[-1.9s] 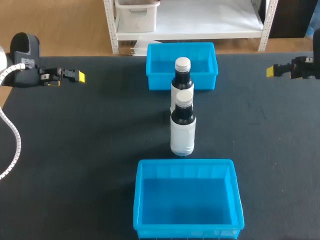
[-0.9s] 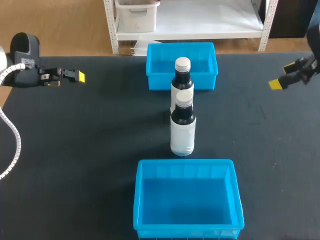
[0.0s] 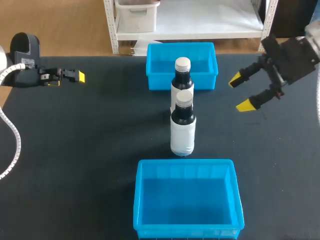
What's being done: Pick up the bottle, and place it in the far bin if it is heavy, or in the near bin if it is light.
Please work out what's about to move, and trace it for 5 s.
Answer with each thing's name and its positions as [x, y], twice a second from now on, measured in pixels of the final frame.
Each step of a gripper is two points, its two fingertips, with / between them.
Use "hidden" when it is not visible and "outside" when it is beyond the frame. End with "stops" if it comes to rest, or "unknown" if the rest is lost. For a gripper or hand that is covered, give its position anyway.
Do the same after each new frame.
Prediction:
dark bottle with white label and cap: [183, 125] [183, 125] [183, 125] [183, 125] [183, 125] [183, 125] [183, 122] [183, 115] [180, 129] [174, 160] [171, 176]
robot's right gripper: [239, 108]/[232, 86] [214, 118]/[212, 93] [198, 123]/[196, 99] [186, 123]/[184, 99] [180, 123]/[179, 100] [178, 121]/[177, 102] [177, 116]/[176, 105] [179, 103]/[178, 91] [174, 119]/[171, 104] [168, 157]/[164, 141] [165, 174]/[159, 158]

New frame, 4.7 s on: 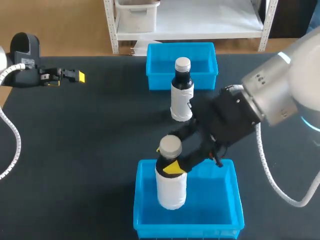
dark bottle with white label and cap: [171, 173] [171, 178] [170, 180] stops
robot's right gripper: [165, 169]/[160, 152] [165, 175]/[160, 159] [163, 177]/[157, 162] [167, 181]/[157, 158] [204, 154]/[198, 126] [226, 109]/[228, 84] [208, 88]/[208, 65] [188, 83]/[186, 63] [180, 86]/[179, 66] [178, 83]/[177, 67] [177, 79]/[176, 70]

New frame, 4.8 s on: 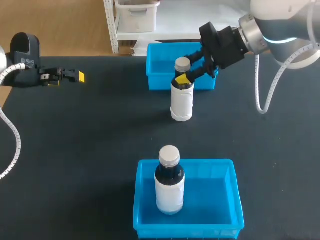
dark bottle with white label and cap: [182, 91] [193, 90] [204, 89] [211, 109] [213, 155] [213, 171] [212, 177] [210, 179] stops
robot's right gripper: [177, 81]/[176, 70] [179, 74]/[178, 64] [196, 61]/[193, 50] [210, 95]/[206, 82] [207, 147]/[202, 130] [211, 165]/[207, 149] [208, 170]/[204, 154] [205, 173]/[201, 157] [203, 173]/[199, 158] [215, 176]/[208, 144] [249, 143]/[251, 116]

